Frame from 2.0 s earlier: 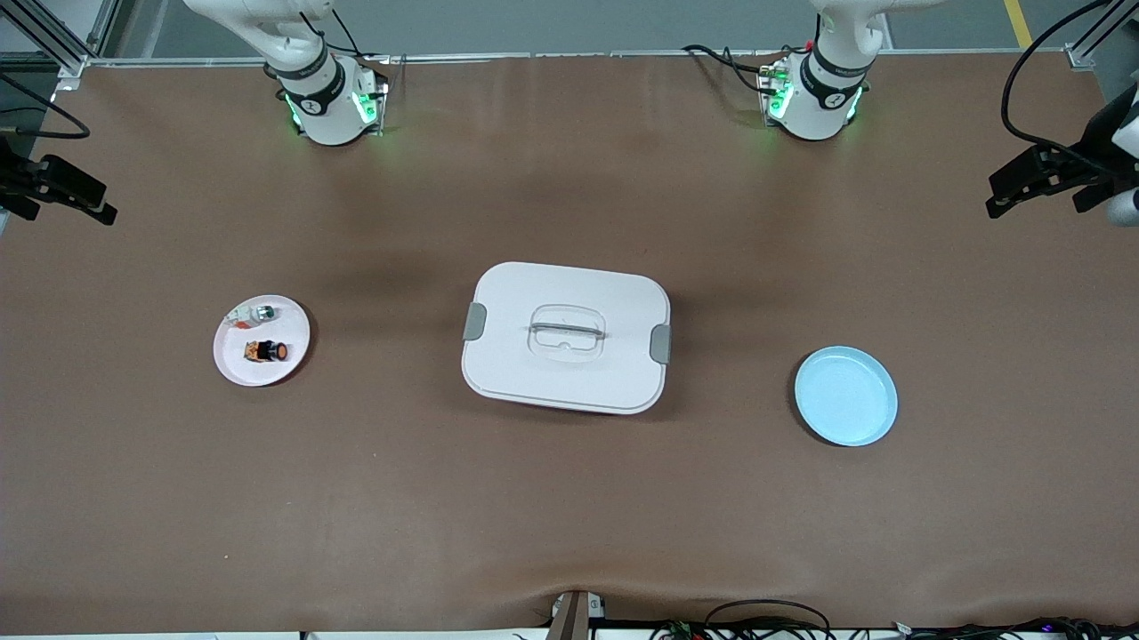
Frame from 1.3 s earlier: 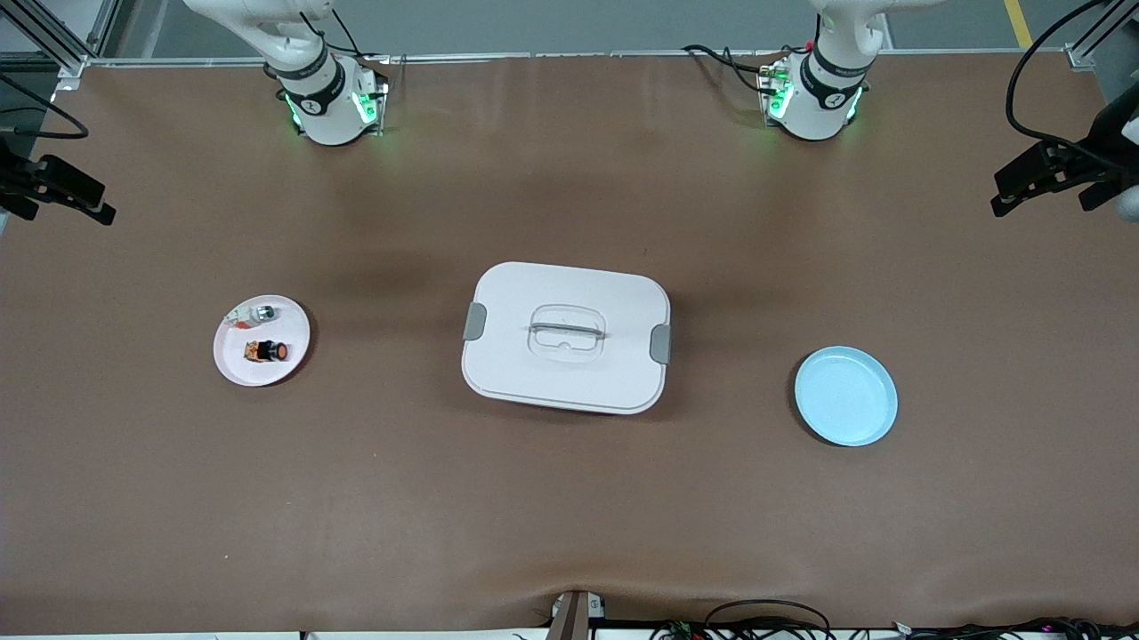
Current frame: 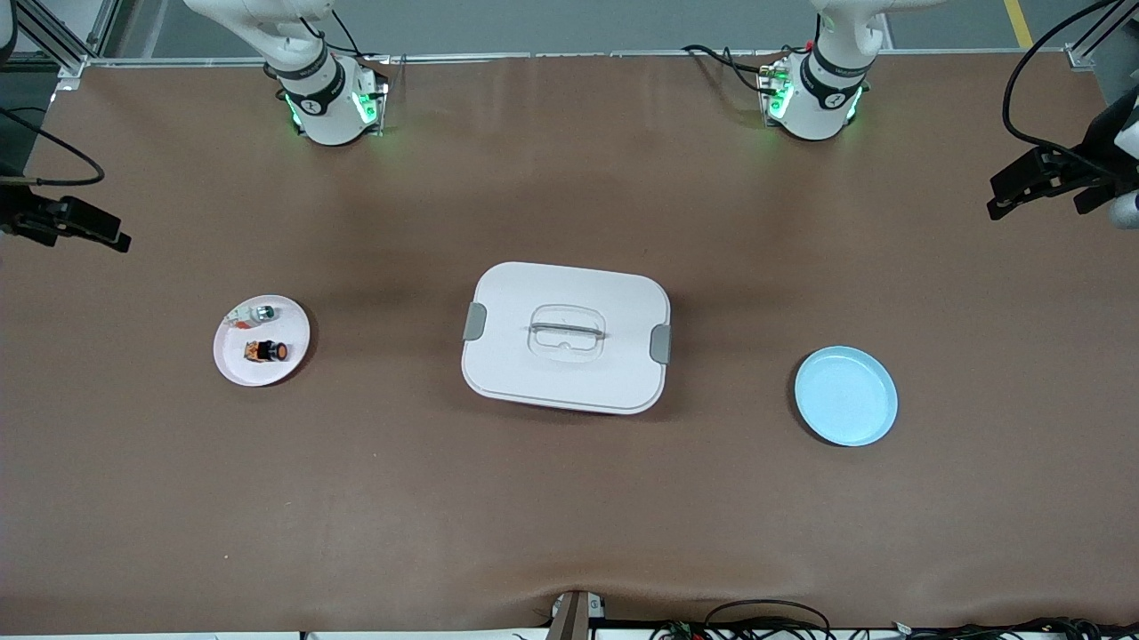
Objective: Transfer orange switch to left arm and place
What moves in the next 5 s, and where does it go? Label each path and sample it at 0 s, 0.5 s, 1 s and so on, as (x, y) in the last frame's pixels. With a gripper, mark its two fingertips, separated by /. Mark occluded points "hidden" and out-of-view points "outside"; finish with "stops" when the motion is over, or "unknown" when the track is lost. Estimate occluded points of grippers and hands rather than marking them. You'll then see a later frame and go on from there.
robot's right gripper: (58, 241)/(126, 246) (87, 270)/(150, 275) (124, 310)/(182, 315) (176, 326)/(227, 330) (200, 338)/(246, 340) (218, 352)/(263, 351) (226, 353)/(270, 352) (238, 348)/(279, 348) stops

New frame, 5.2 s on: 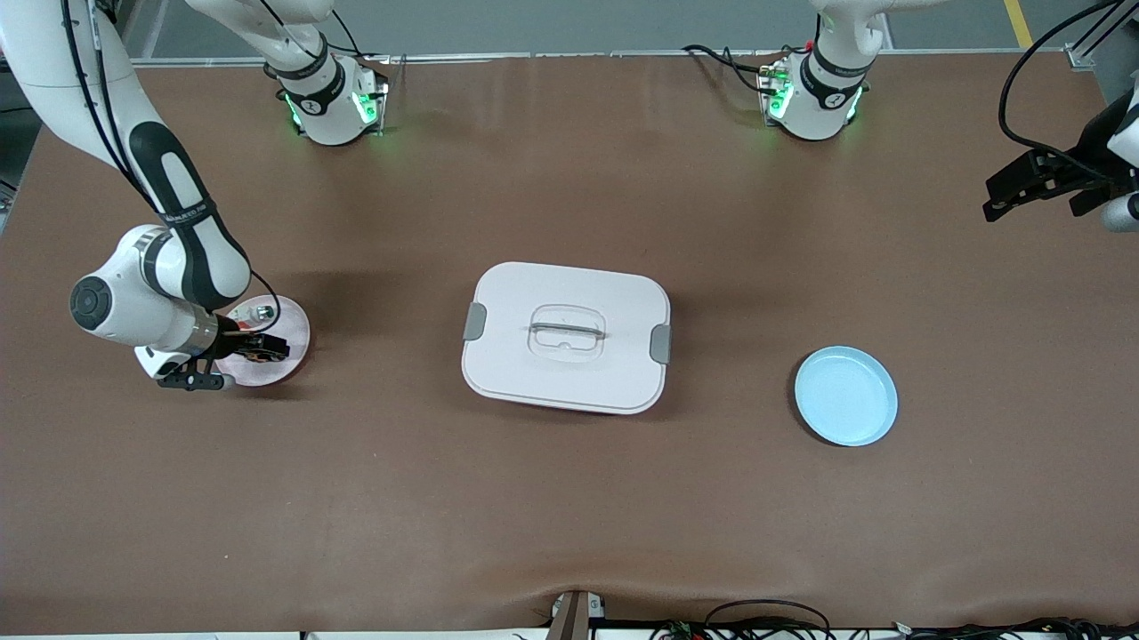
orange and black switch: (265, 352) (265, 352) (255, 350) (326, 327) (397, 305) (467, 286) (529, 284) (555, 284) (566, 281) (575, 283) (580, 285)
robot's left gripper: (989, 215)/(1069, 210) (989, 215)/(1069, 210) (989, 215)/(1069, 210) (990, 215)/(1069, 210) (989, 215)/(1069, 210) (990, 216)/(1070, 210) (988, 216)/(1067, 211) (913, 239)/(978, 246) (783, 266)/(833, 286) (671, 288)/(713, 309) (623, 284)/(656, 298)
robot's right gripper: (243, 350)/(283, 351) (249, 352)/(280, 353) (238, 342)/(268, 348) (284, 320)/(311, 339) (385, 295)/(410, 324) (471, 276)/(489, 313) (537, 276)/(544, 320) (564, 274)/(567, 320) (569, 270)/(572, 317) (583, 270)/(585, 316) (587, 276)/(588, 322)

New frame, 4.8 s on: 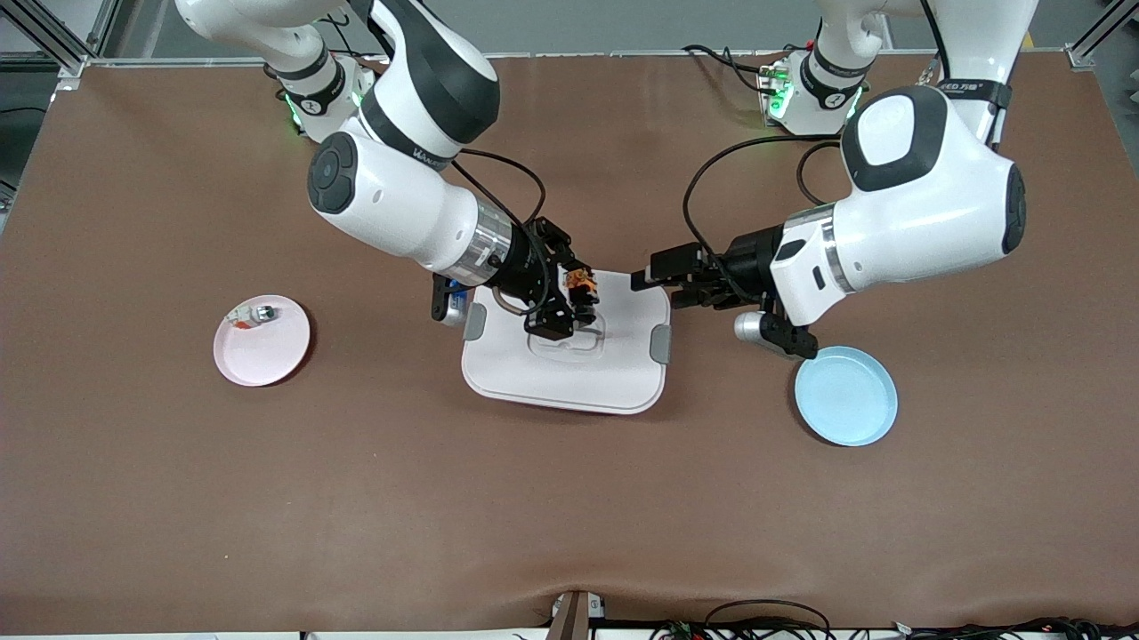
orange and black switch: (580, 284) (580, 286) (580, 286) (582, 286) (582, 286) (582, 286) (607, 310) (641, 343) (730, 366) (829, 383) (864, 393)
robot's left gripper: (632, 283)/(669, 300) (598, 285)/(631, 298) (583, 280)/(614, 293) (570, 283)/(598, 295) (569, 285)/(589, 293) (570, 285)/(584, 292) (570, 288)/(584, 296) (610, 314)/(626, 323) (724, 345)/(741, 356) (829, 363)/(843, 377) (872, 384)/(882, 402)
robot's right gripper: (586, 275)/(587, 322) (588, 278)/(589, 324) (589, 278)/(590, 324) (589, 278)/(590, 325) (590, 278)/(591, 325) (589, 279)/(591, 326) (584, 272)/(586, 334) (559, 277)/(570, 336) (459, 289)/(491, 336) (326, 297)/(373, 327) (215, 300)/(272, 312)

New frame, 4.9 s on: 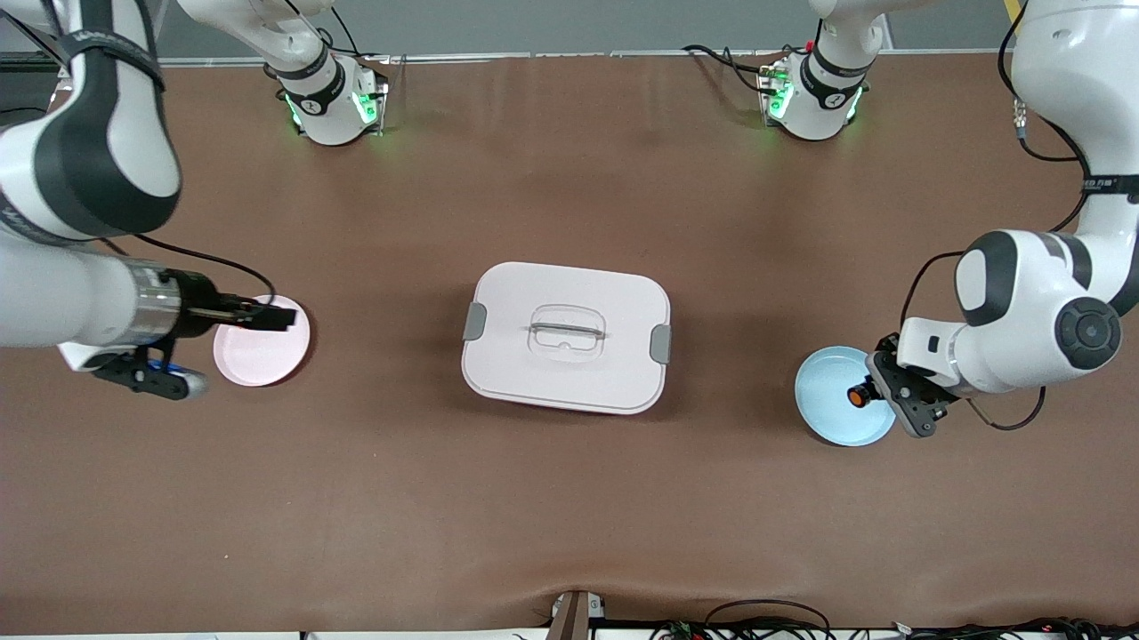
robot's left gripper: (870, 377)/(881, 394) (865, 401)/(871, 419) (863, 392)/(866, 409) (863, 387)/(866, 409) (877, 383)/(894, 431) (907, 367)/(953, 411) (948, 346)/(1013, 372) (968, 304)/(1038, 309) (956, 245)/(1030, 247) (977, 221)/(1052, 216) (959, 196)/(1034, 191)
robot's right gripper: (239, 302)/(295, 316) (135, 297)/(194, 301) (108, 288)/(172, 292) (108, 286)/(172, 290) (102, 284)/(166, 288) (78, 271)/(146, 275) (41, 251)/(109, 258) (28, 239)/(96, 246) (47, 218)/(114, 224) (67, 212)/(135, 214) (73, 206)/(142, 208)

